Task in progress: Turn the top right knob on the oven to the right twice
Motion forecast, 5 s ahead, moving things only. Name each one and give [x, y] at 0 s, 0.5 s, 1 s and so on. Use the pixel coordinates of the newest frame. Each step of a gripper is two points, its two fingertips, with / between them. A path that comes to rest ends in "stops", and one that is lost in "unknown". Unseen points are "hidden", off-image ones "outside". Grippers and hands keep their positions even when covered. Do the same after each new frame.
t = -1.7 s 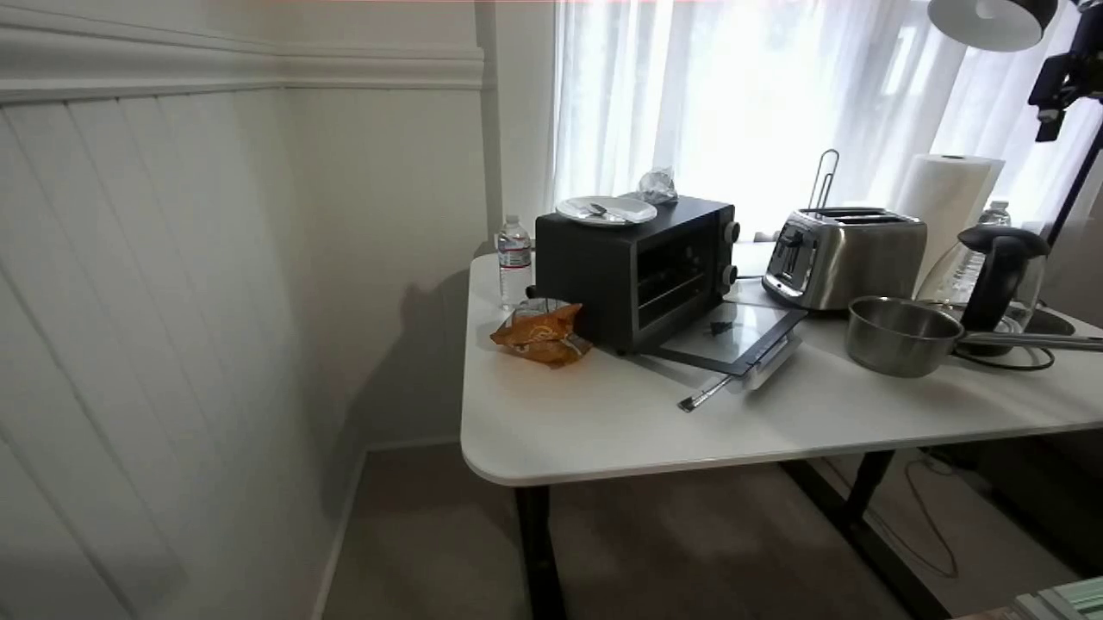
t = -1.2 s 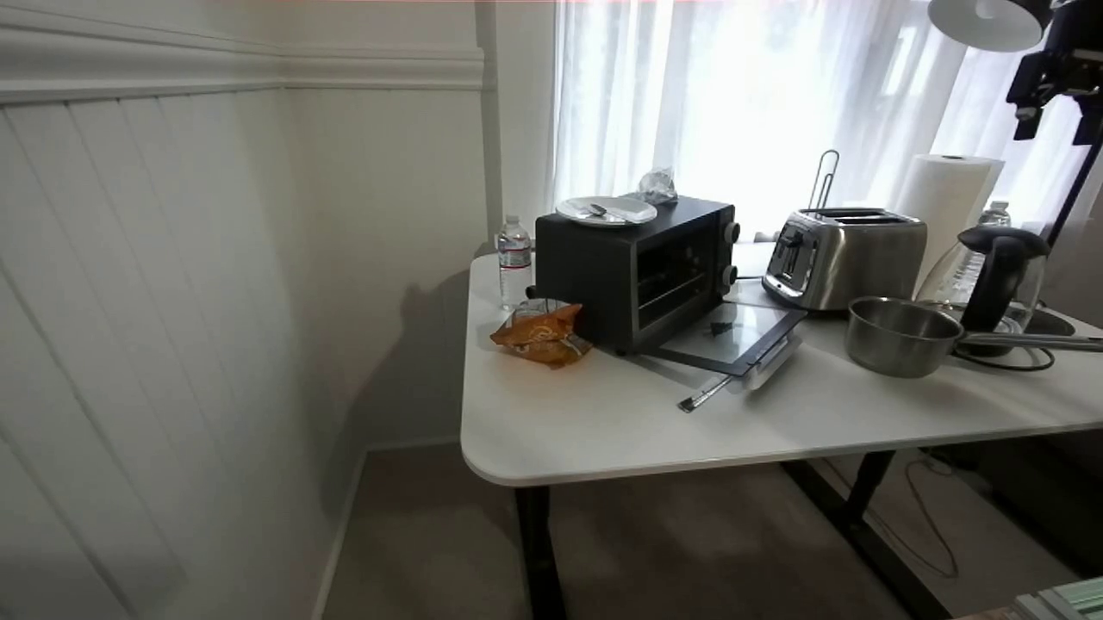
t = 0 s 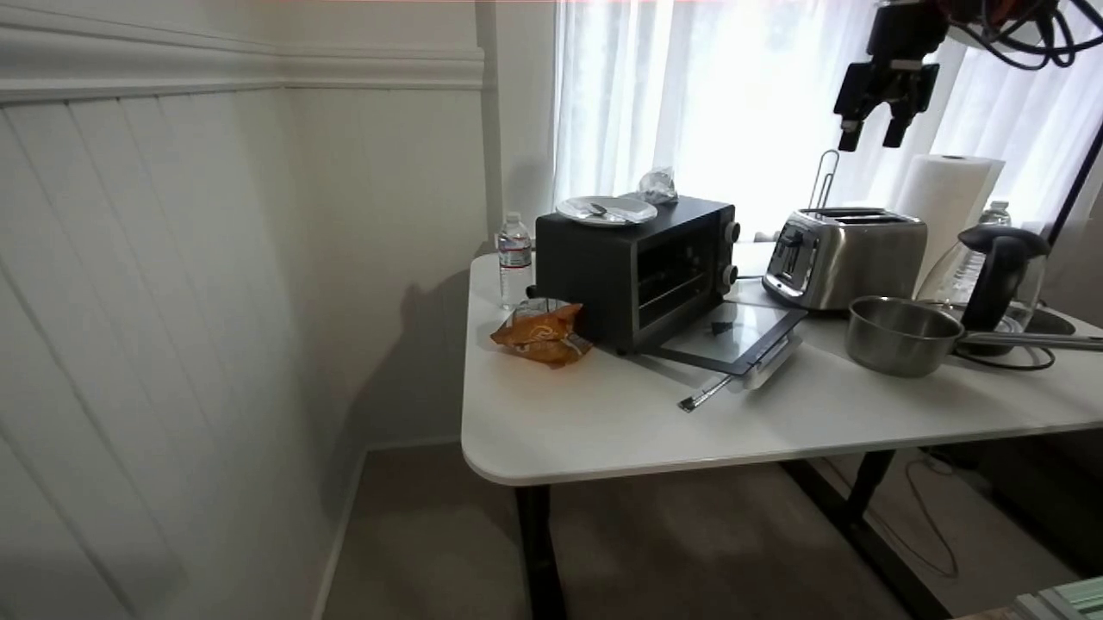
gripper: [890, 148]/[849, 151] [831, 164]/[794, 168] [829, 162]/[792, 166] [788, 186]/[756, 190] [751, 209]/[738, 212] [733, 223]/[732, 223] [730, 229]/[730, 229] [730, 228]/[729, 228] [737, 216]/[736, 216] [739, 222]/[739, 223] [741, 231]/[741, 231]

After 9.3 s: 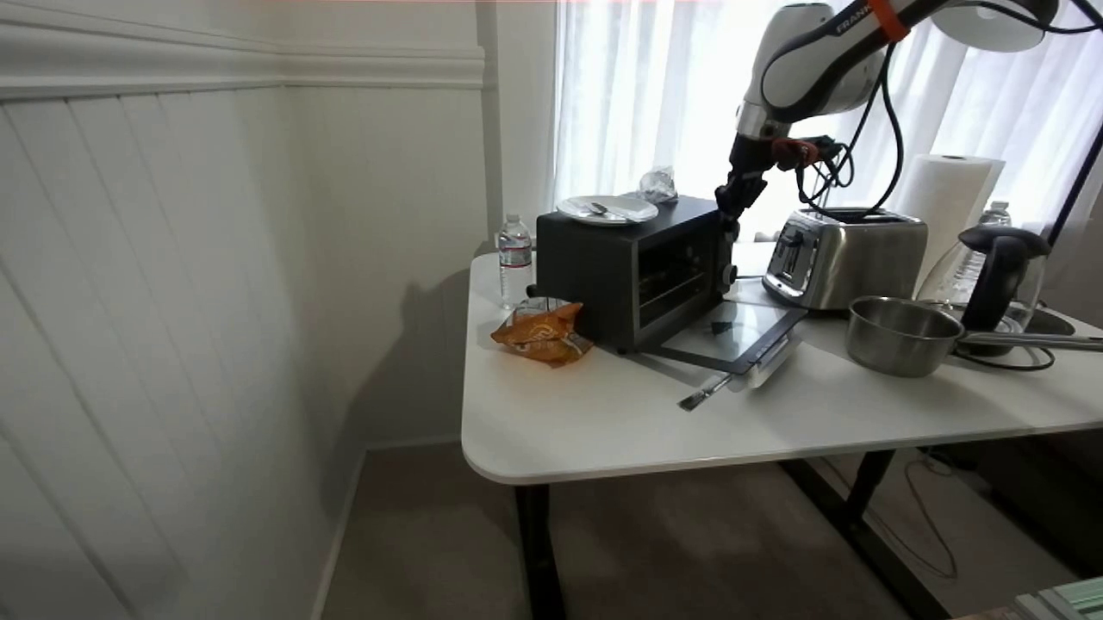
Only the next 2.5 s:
gripper: [727, 231]/[727, 231] [741, 217]/[741, 218] [748, 223]/[747, 223] [776, 208]/[763, 213] [796, 168]/[766, 169] [823, 134]/[790, 129]

